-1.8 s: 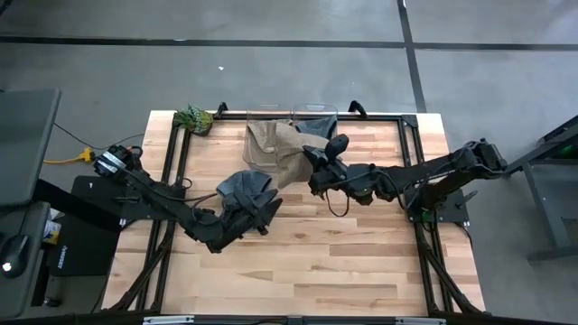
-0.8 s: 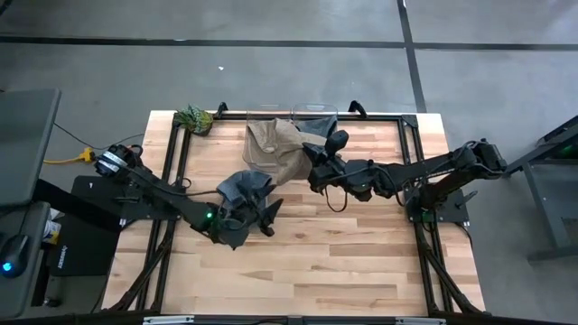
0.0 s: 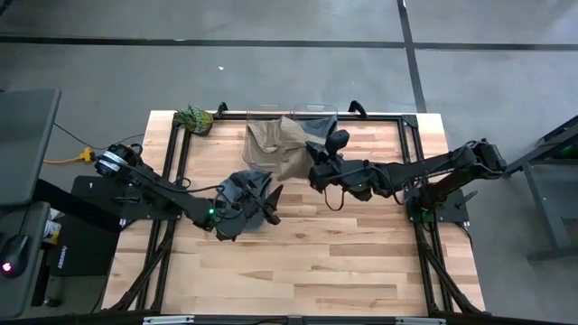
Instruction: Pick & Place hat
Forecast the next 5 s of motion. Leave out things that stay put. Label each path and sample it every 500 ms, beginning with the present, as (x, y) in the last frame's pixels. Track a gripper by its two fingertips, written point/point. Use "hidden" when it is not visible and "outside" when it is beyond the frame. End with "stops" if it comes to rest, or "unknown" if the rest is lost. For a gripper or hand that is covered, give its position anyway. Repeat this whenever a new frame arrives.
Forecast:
tan baseball cap: (294, 149) (291, 155) (291, 155) (292, 151) (291, 149) (293, 147) (297, 146) (299, 152) (301, 162) (302, 172) (297, 169)
robot's left gripper: (281, 185)/(272, 173) (288, 182)/(279, 170) (293, 184)/(285, 170) (292, 180)/(284, 167) (295, 175)/(288, 162) (292, 169)/(292, 168) (291, 169)/(291, 169) (292, 169)/(292, 169) (303, 170)/(303, 170) (308, 187)/(308, 187) (285, 174)/(285, 174)
robot's right gripper: (307, 142)/(307, 142) (303, 145)/(303, 145) (303, 144)/(303, 144) (302, 142)/(302, 142) (298, 147)/(298, 147) (297, 153)/(297, 153) (297, 159)/(297, 158) (311, 149)/(316, 139) (332, 147)/(338, 135) (337, 158)/(341, 147) (336, 160)/(339, 150)

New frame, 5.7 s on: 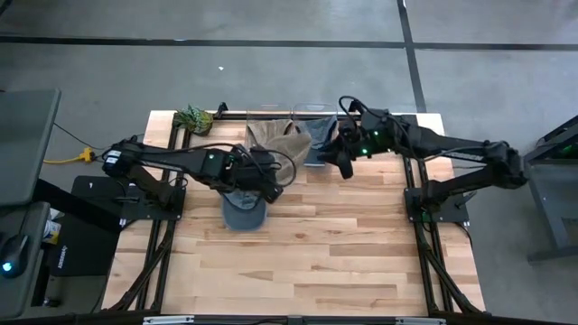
tan baseball cap: (287, 159) (297, 163) (294, 163) (294, 163) (294, 163) (294, 163) (294, 164) (294, 164) (294, 164) (294, 165) (296, 169)
robot's left gripper: (270, 167)/(270, 167) (274, 162)/(274, 162) (275, 160)/(275, 160) (275, 159)/(275, 159) (275, 159)/(275, 159) (276, 159)/(276, 159) (277, 158)/(277, 158) (278, 160)/(278, 160) (283, 172)/(283, 172) (284, 176)/(285, 177) (271, 162)/(283, 173)
robot's right gripper: (317, 158)/(319, 151) (322, 150)/(327, 144) (318, 164)/(324, 156) (312, 174)/(318, 165) (310, 175)/(317, 165) (304, 175)/(310, 165) (302, 174)/(310, 165) (301, 170)/(307, 164) (303, 165)/(305, 163) stops

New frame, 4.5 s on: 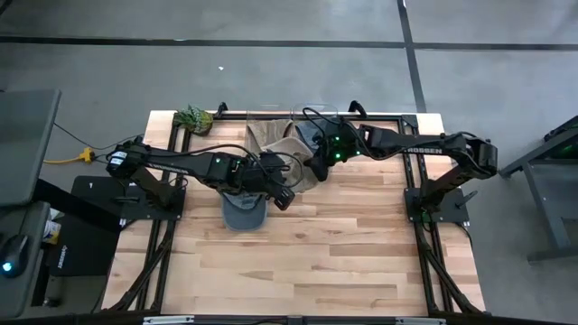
tan baseball cap: (294, 165) (296, 169) (301, 159) (303, 156) (302, 162) (301, 168) (301, 171) (301, 172) (302, 178) stops
robot's left gripper: (284, 176)/(285, 177) (271, 162)/(283, 173) (246, 154)/(260, 163) (233, 155)/(248, 159) (252, 158)/(264, 161) (275, 164)/(286, 169) (278, 165)/(290, 173) (279, 168)/(289, 176) (282, 174)/(282, 174) stops
robot's right gripper: (304, 165)/(304, 164) (307, 163)/(307, 163) (311, 143)/(311, 142) (311, 136)/(311, 136) (303, 145)/(302, 145) (297, 157)/(297, 156) (296, 159)/(296, 159) stops

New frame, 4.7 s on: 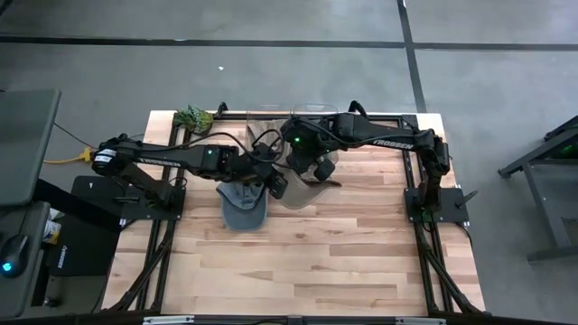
tan baseball cap: (303, 181) (302, 175) (302, 169) (295, 156) (278, 132) (262, 114) (253, 114) (258, 119) (266, 123) (268, 127) (269, 132)
robot's left gripper: (282, 175)/(282, 175) (282, 175)/(282, 175) (280, 174)/(280, 174) (276, 160)/(276, 160) (257, 140)/(257, 140) (237, 121)/(237, 121) (237, 126)/(237, 126) (245, 128)/(245, 128) (253, 129)/(253, 129) (258, 137)/(258, 137) (259, 141)/(259, 141)
robot's right gripper: (296, 157)/(294, 154) (298, 163)/(293, 155) (303, 155)/(297, 142) (320, 127)/(320, 111) (336, 124)/(341, 108) (337, 149)/(341, 135) (340, 166)/(345, 154) stops

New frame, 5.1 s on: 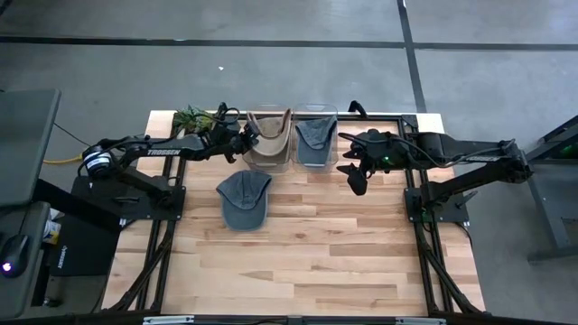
robot's left gripper: (259, 141)/(259, 141) (259, 143)/(262, 140) (257, 141)/(262, 136) (247, 141)/(254, 137) (240, 142)/(248, 139) (222, 144)/(231, 141) (217, 164)/(226, 160) (208, 187)/(217, 184) (210, 201)/(220, 197) (205, 205)/(222, 195) (214, 202)/(226, 190)
robot's right gripper: (337, 168)/(342, 157) (337, 169)/(342, 158) (337, 170)/(342, 159) (337, 171)/(342, 159) (320, 174)/(324, 163) (313, 177)/(318, 166) (314, 180)/(317, 168) (319, 184)/(322, 172) (319, 185)/(322, 173) stops

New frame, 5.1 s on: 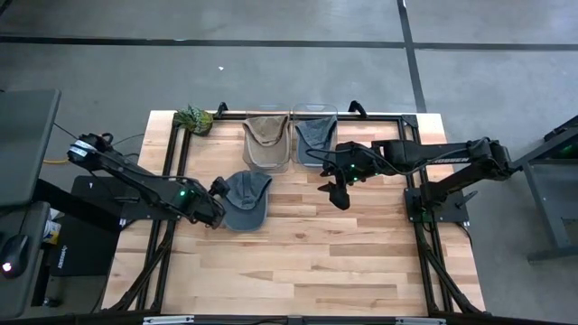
blue baseball cap: (244, 200) (244, 200) (244, 200) (244, 200) (245, 200) (247, 200) (246, 202) (245, 204) (245, 201) (248, 190) (253, 170)
robot's left gripper: (214, 202)/(226, 190) (214, 199)/(225, 187) (221, 193)/(234, 184) (225, 195)/(237, 187) (228, 194)/(232, 192) (228, 194)/(228, 194) (231, 192)/(231, 192) (229, 191)/(229, 191) (229, 193)/(229, 193) (234, 182)/(234, 182) (238, 163)/(238, 163)
robot's right gripper: (319, 189)/(321, 177) (317, 187)/(319, 175) (316, 187)/(319, 174) (317, 187)/(319, 175) (317, 187)/(319, 175) (317, 187)/(319, 175) (316, 186)/(319, 175) (314, 179)/(321, 172) (314, 176)/(322, 171) (313, 173)/(322, 169) (308, 167)/(317, 163)

